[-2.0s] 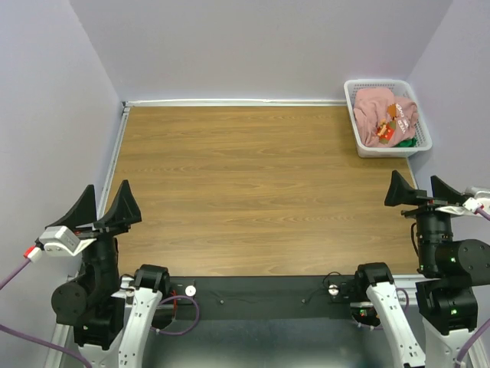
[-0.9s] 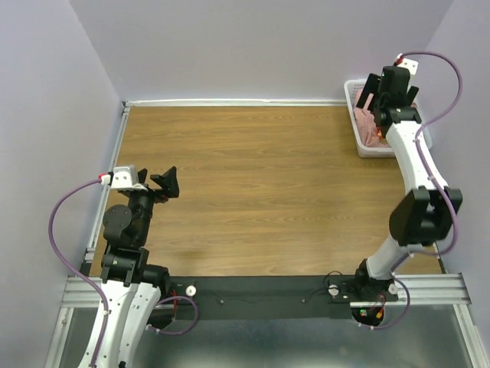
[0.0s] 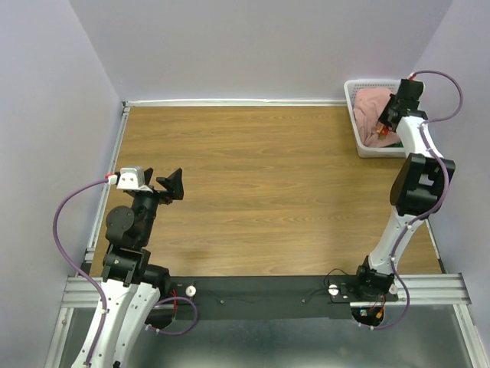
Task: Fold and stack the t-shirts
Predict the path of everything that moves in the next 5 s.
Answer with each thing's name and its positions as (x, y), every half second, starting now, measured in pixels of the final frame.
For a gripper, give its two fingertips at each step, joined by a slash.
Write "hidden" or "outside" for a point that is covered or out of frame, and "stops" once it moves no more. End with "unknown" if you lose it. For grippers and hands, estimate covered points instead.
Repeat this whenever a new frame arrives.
pink t-shirt: (382, 117) (350, 107) (238, 169) (220, 175) (220, 175) (225, 173) (225, 173) (225, 173) (227, 166) stops
robot's left gripper: (154, 168)/(180, 168) (154, 168)/(180, 169) (156, 168)/(182, 170) (166, 187)/(186, 177) (176, 186)/(193, 176) (186, 149)/(203, 139) (166, 192)/(179, 178) (173, 215)/(177, 211) (171, 192)/(174, 189) (152, 185)/(162, 175) (164, 209)/(176, 198)
robot's right gripper: (384, 120)/(384, 120) (341, 66)/(341, 66) (249, 139)/(261, 136) (286, 164)/(302, 165) (286, 173)/(297, 173) (309, 164)/(320, 167) (310, 158)/(323, 162) (310, 166)/(322, 170) (310, 167)/(315, 168) (313, 170)/(319, 172) (314, 170)/(324, 174)

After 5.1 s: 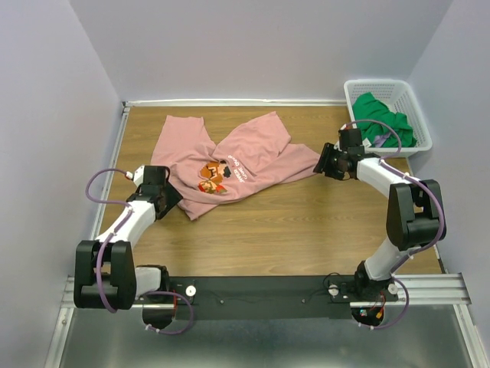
pink t-shirt: (228, 163) (228, 163) (228, 163) (228, 163) (228, 163) (228, 162) (225, 136) (229, 160) (236, 172) stops
robot's left gripper: (166, 209)/(178, 198) (176, 205)/(182, 200) (177, 201)/(177, 201) (174, 199)/(174, 199) (173, 198)/(173, 198) (168, 192)/(168, 192) (128, 111)/(128, 111) (144, 147)/(144, 147) (174, 163)/(174, 163) (165, 171)/(182, 160) (170, 195)/(181, 188)
robot's right gripper: (315, 170)/(325, 174) (315, 170)/(326, 174) (321, 170)/(331, 175) (323, 164)/(332, 169) (321, 160)/(328, 164) (325, 165)/(325, 165) (352, 98)/(352, 98) (353, 122)/(353, 122) (332, 149)/(332, 149) (330, 150)/(330, 150) (330, 158)/(330, 158)

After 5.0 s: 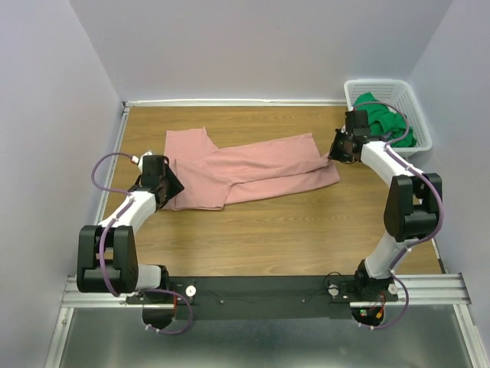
pink t-shirt: (237, 170) (237, 170) (237, 170) (237, 170) (237, 170) (237, 170) (237, 170) (237, 170) (237, 170) (238, 169) (221, 141)
robot's left gripper: (169, 194)/(180, 187) (174, 200)/(185, 193) (179, 199)/(185, 195) (182, 195)/(188, 191) (186, 196)/(194, 192) (188, 195)/(197, 191) (181, 195)/(193, 190) (185, 194)/(199, 190) (188, 195)/(195, 192) (179, 185)/(179, 185) (112, 96)/(112, 96)
robot's right gripper: (330, 157)/(330, 157) (329, 159)/(329, 159) (329, 160)/(329, 160) (330, 159)/(330, 159) (329, 162)/(329, 162) (329, 162)/(329, 162) (329, 163)/(329, 163) (328, 164)/(328, 164) (328, 164)/(328, 164) (328, 163)/(328, 163) (353, 86)/(353, 86)

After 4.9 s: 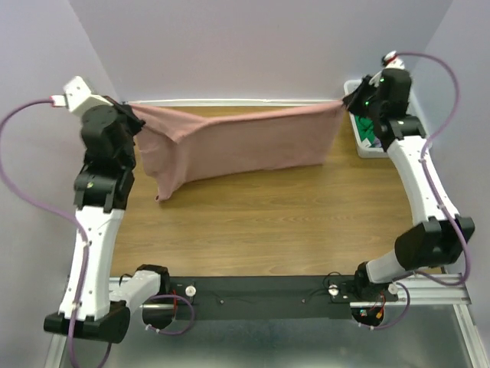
pink t-shirt: (227, 143) (176, 123) (232, 193) (250, 218) (248, 191) (250, 181) (250, 182) (250, 188) (250, 192) stops
robot's left gripper: (127, 106)/(127, 106) outside (58, 78)/(58, 78) (176, 132)/(176, 132) (176, 105)/(176, 105) (178, 115)/(178, 115) (174, 115)/(174, 115) (181, 147)/(181, 147) (183, 150)/(183, 150) (187, 172)/(187, 172) (181, 192)/(192, 177)
robot's right gripper: (347, 99)/(347, 99) (413, 66)/(413, 66) (390, 77)/(390, 77) (330, 144)/(330, 144) (329, 128)/(329, 128) (333, 120)/(333, 120) (335, 120)/(335, 120) (335, 130)/(335, 130) (337, 131)/(337, 131) (335, 140)/(335, 140) (326, 140)/(340, 143)

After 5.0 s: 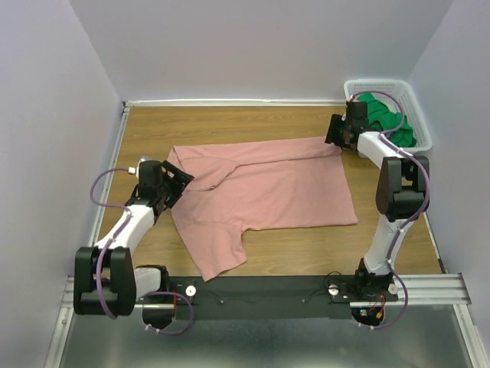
pink t-shirt: (250, 193) (251, 195) (252, 201) (254, 208) stops
robot's left gripper: (181, 192)/(192, 177) (170, 163)/(180, 154) (174, 184)/(182, 177) (165, 189)/(180, 178) (206, 189)/(224, 187) (213, 187)/(227, 188) (216, 193)/(223, 194) (218, 184)/(218, 184) (200, 168)/(211, 170) (193, 174)/(207, 174) (191, 195)/(204, 191)
robot's right gripper: (326, 140)/(340, 143) (290, 148)/(297, 150) (291, 177)/(301, 180) (287, 182)/(300, 185) (260, 180)/(272, 182) (263, 186)/(276, 188) (263, 186)/(276, 188) (261, 186)/(274, 187) (247, 177)/(259, 178) (230, 183)/(239, 184) (224, 183)/(230, 185)

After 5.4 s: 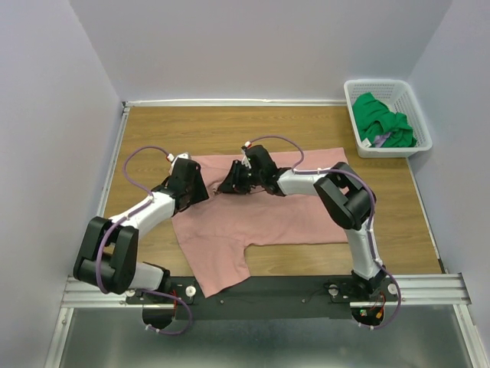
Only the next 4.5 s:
robot's left gripper: (193, 198)/(206, 194) (193, 199)/(205, 195) (192, 199)/(204, 195) (193, 199)/(203, 195) (196, 200)/(202, 198) (200, 198)/(200, 198) (198, 194)/(198, 194) (200, 197)/(200, 197) (199, 202)/(199, 202) (196, 203)/(196, 203)
robot's right gripper: (218, 190)/(223, 191) (211, 185)/(217, 185) (212, 190)/(220, 188) (215, 188)/(220, 186) (216, 186)/(220, 185) (219, 183)/(219, 183) (228, 182)/(228, 182) (233, 190)/(233, 190) stops

